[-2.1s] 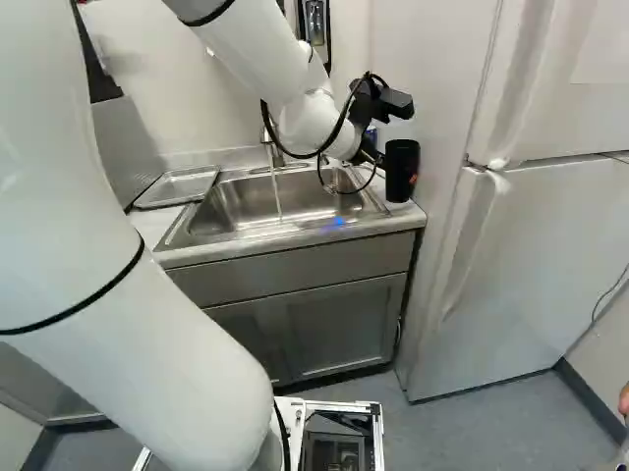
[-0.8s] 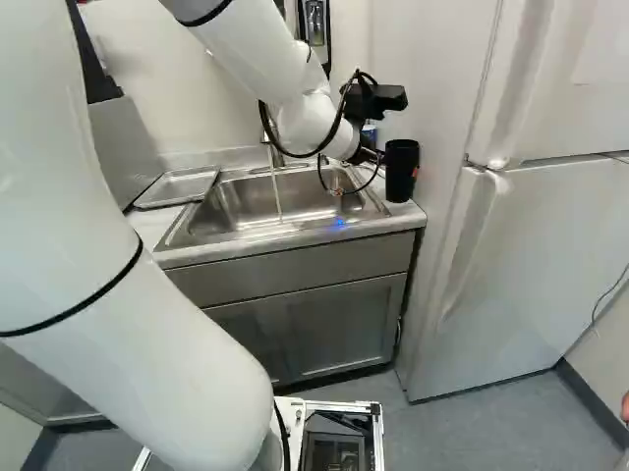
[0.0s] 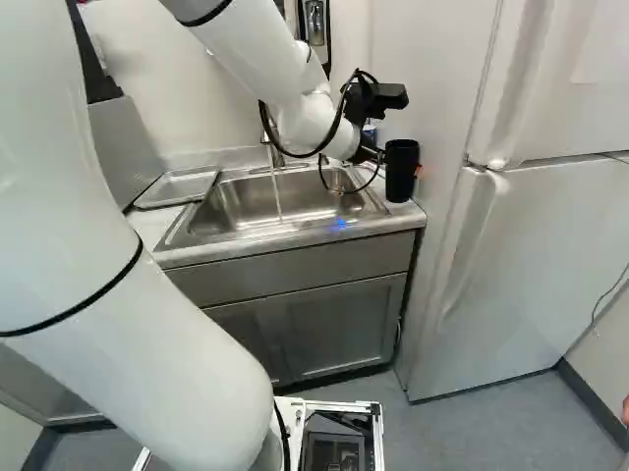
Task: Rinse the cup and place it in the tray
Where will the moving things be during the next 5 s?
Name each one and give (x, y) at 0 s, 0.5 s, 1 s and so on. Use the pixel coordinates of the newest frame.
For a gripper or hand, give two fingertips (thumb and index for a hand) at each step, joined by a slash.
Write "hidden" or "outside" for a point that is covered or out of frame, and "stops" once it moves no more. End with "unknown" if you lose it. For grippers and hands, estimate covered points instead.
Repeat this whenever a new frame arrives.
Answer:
black cup: (401, 171) (400, 170) (397, 166) (384, 155) (371, 144) (354, 141) (348, 142) (340, 145) (332, 149) (322, 154) (313, 162)
robot gripper: (419, 171)/(399, 159) (415, 170)/(397, 160) (409, 167)/(393, 159) (398, 156)/(380, 147) (384, 145)/(366, 137) (368, 141)/(349, 133) (362, 141)/(341, 134) (354, 145)/(333, 138) (346, 149)/(324, 142) (336, 153)/(314, 146) (328, 159)/(304, 153)
hand on the left: outside outside outside outside (588, 465)/(568, 442) (600, 446)/(575, 440) (623, 452)/(588, 436) (626, 469)/(603, 450) (627, 469)/(612, 453) (627, 469)/(619, 452) outside
hand on the right: (627, 402)/(625, 423) outside outside outside (627, 374)/(621, 397) (627, 361)/(615, 396) (627, 353)/(617, 385) (627, 363)/(619, 393) (627, 366)/(621, 396) stops

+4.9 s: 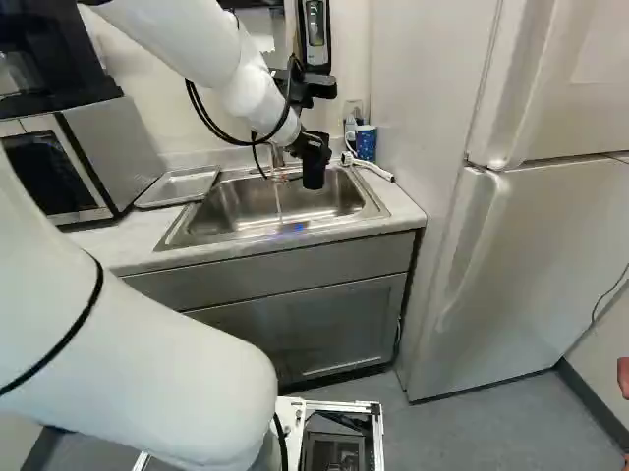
black cup: (314, 160) (308, 172) (297, 180) (284, 183) (283, 183) (282, 184) (284, 180) (274, 178) stops
robot gripper: (329, 157)/(306, 151) (323, 165)/(298, 160) (313, 170)/(286, 167) (299, 171)/(272, 170) (298, 172)/(271, 171) (297, 173)/(270, 173) (298, 170)/(271, 172) (288, 167)/(261, 170) stops
hand on the right: (627, 369)/(625, 398) (627, 370)/(624, 398) (627, 373)/(623, 402) (627, 375)/(624, 404) (627, 378)/(625, 408) stops

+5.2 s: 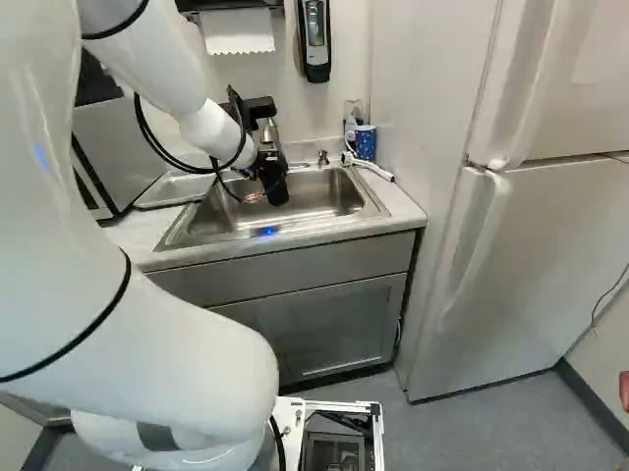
black cup: (273, 178) (273, 178) (273, 178) (273, 178) (273, 178) (273, 178) (273, 178) (273, 178) (272, 177) (268, 177) (258, 176)
robot gripper: (287, 167)/(260, 170) (287, 167)/(260, 170) (287, 167)/(260, 170) (287, 167)/(260, 170) (287, 167)/(260, 170) (287, 167)/(260, 170) (287, 167)/(260, 170) (287, 167)/(260, 170) (285, 166)/(259, 169) (281, 165)/(255, 169) (271, 164)/(245, 171)
hand on the left: outside outside outside outside (621, 456)/(603, 456) (621, 454)/(603, 455) (620, 451)/(602, 452) (619, 448)/(601, 449) (618, 444)/(598, 446) (616, 439)/(595, 442) (616, 431)/(592, 437)
hand on the right: (627, 382)/(627, 410) (627, 382)/(623, 412) (627, 382)/(624, 413) (627, 380)/(622, 413) (627, 377)/(620, 413) (627, 375)/(619, 412) (627, 373)/(620, 411) (627, 372)/(620, 409) (627, 369)/(618, 405) (626, 365)/(613, 398) (626, 361)/(610, 389)

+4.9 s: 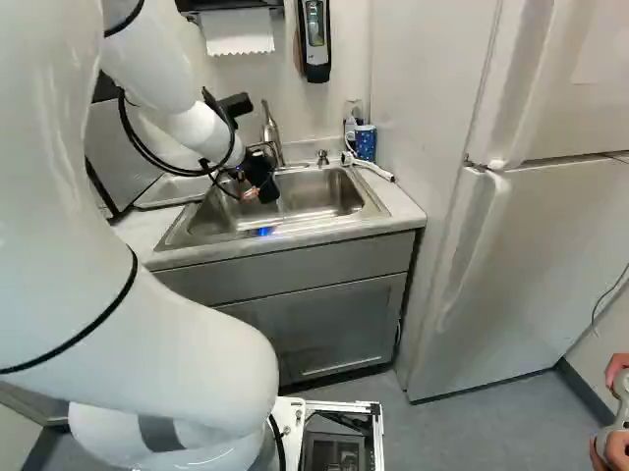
black cup: (260, 177) (249, 175) (237, 173) (226, 170) (223, 160) (219, 151) (219, 147) stops
robot gripper: (273, 164)/(248, 172) (262, 164)/(236, 170) (251, 164)/(224, 168) (241, 162)/(214, 164) (238, 154)/(210, 155) (235, 145)/(206, 145) (235, 142)/(206, 142) (235, 143)/(206, 142) (235, 147)/(207, 139) (233, 152)/(210, 136) (229, 155)/(212, 133)
hand on the left: (616, 433)/(593, 439) (614, 426)/(592, 432) (613, 419)/(591, 426) (611, 412)/(590, 420) (608, 408)/(590, 417) (605, 403)/(591, 414) (605, 404)/(589, 417) (612, 412)/(590, 423) (621, 411)/(591, 424) stops
hand on the right: (626, 362)/(609, 390) (626, 358)/(610, 384) (626, 354)/(611, 379) (626, 350)/(611, 374) (626, 346)/(610, 371) (626, 342)/(609, 367) (626, 344)/(612, 376) (626, 346)/(612, 379) stops

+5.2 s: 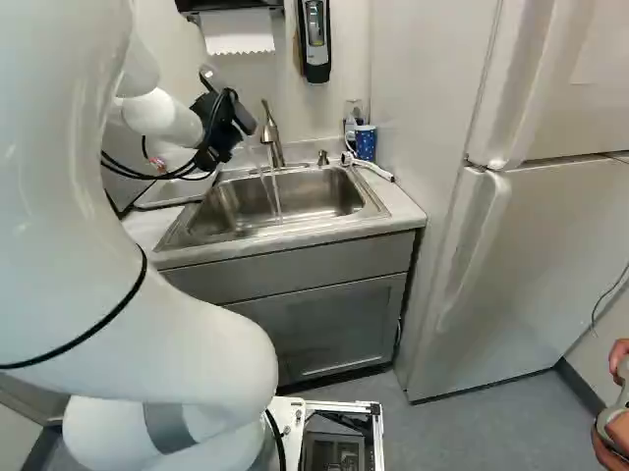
robot gripper: (228, 156)/(213, 132) (224, 158)/(216, 129) (220, 157)/(220, 127) (216, 156)/(223, 126) (214, 154)/(226, 126) (213, 154)/(226, 126) (213, 154)/(226, 126) (213, 154)/(226, 126) (215, 155)/(224, 126) (219, 157)/(221, 127) (224, 158)/(217, 128)
hand on the left: (623, 415)/(595, 426) (624, 417)/(599, 424) (624, 416)/(598, 424) (620, 409)/(595, 420) (622, 427)/(585, 410) (625, 442)/(579, 405) (625, 436)/(578, 406) (625, 423)/(581, 403) (625, 428)/(585, 403) stops

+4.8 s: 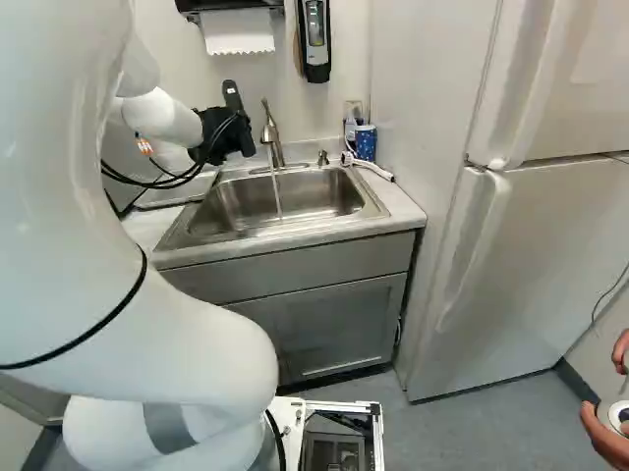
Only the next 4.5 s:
black cup: (217, 142) (217, 144) (217, 145) (218, 147) (218, 146) (211, 146) (203, 145) (187, 145) (173, 145) (167, 148)
robot gripper: (222, 158)/(218, 128) (226, 157)/(215, 130) (230, 155)/(212, 132) (233, 152)/(210, 136) (235, 148)/(207, 138) (228, 146)/(200, 138) (220, 145)/(191, 137) (203, 144)/(175, 137) (190, 142)/(161, 139) (184, 142)/(155, 143)
hand on the left: (623, 427)/(585, 402) (620, 428)/(582, 404) (620, 429)/(582, 405) (621, 426)/(581, 401) (626, 430)/(585, 396) (627, 424)/(586, 387) (627, 415)/(586, 378) (627, 408)/(588, 373) stops
hand on the right: (627, 342)/(621, 372) (627, 340)/(618, 372) (627, 339)/(617, 370) (627, 338)/(618, 369) (627, 336)/(620, 367) (627, 334)/(620, 365) stops

